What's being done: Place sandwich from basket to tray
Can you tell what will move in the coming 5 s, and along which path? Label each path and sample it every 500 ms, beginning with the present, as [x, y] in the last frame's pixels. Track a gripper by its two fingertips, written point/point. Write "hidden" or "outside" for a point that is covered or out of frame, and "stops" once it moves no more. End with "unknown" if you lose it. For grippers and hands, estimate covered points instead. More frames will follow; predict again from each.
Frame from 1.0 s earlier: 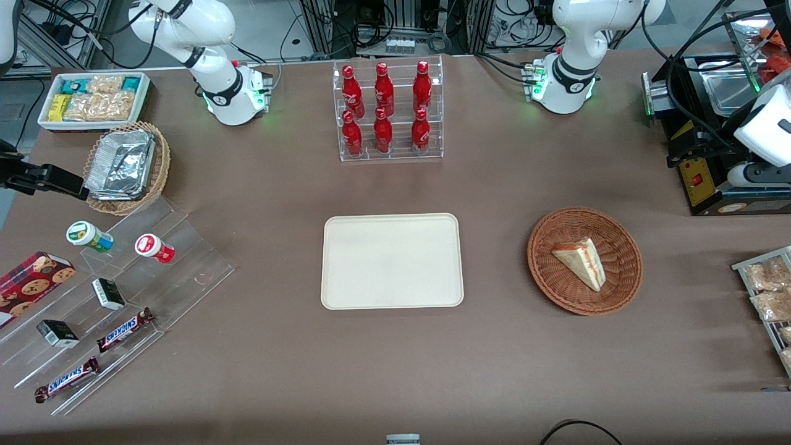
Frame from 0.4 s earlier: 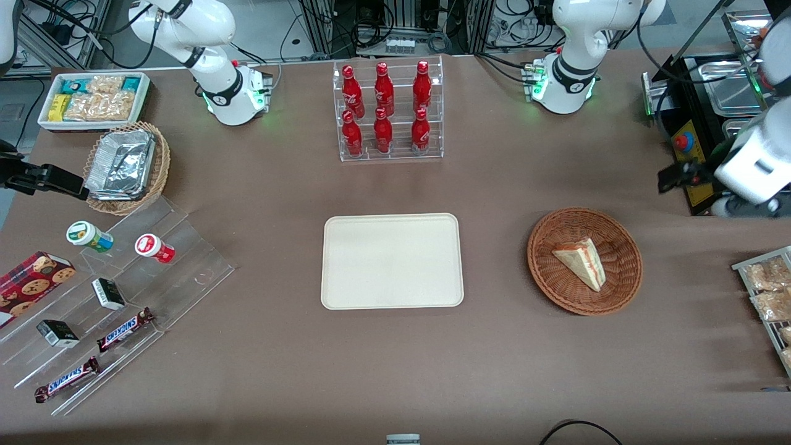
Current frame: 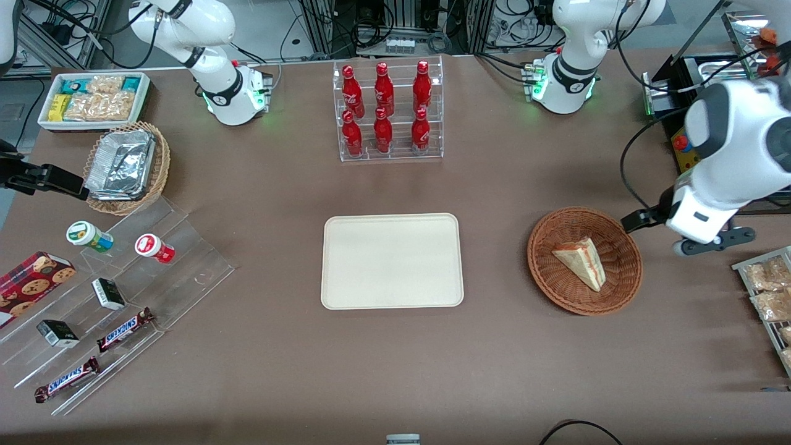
triangular sandwich: [582, 262] [582, 262] [582, 262] [582, 262] [567, 258] [542, 251] [515, 245] [447, 257] [408, 259] [394, 262] [394, 262]
gripper: [627, 230]/[665, 219] [586, 248]/[613, 227] [575, 260]/[598, 239] [572, 263]/[592, 244] [578, 257]/[585, 250] [579, 241]/[586, 235] [509, 224]/[518, 221] [439, 235]/[448, 233] [400, 241]/[408, 240] [389, 249]/[403, 249] [388, 241]/[423, 238]

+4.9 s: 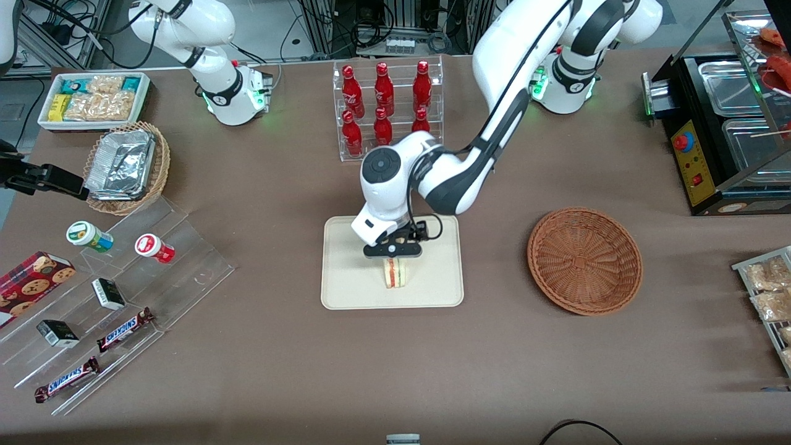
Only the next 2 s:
gripper: [384, 245]/[417, 243] [439, 219]/[480, 207] [548, 176]/[598, 163] [669, 135]/[725, 130] [698, 133]/[754, 131]

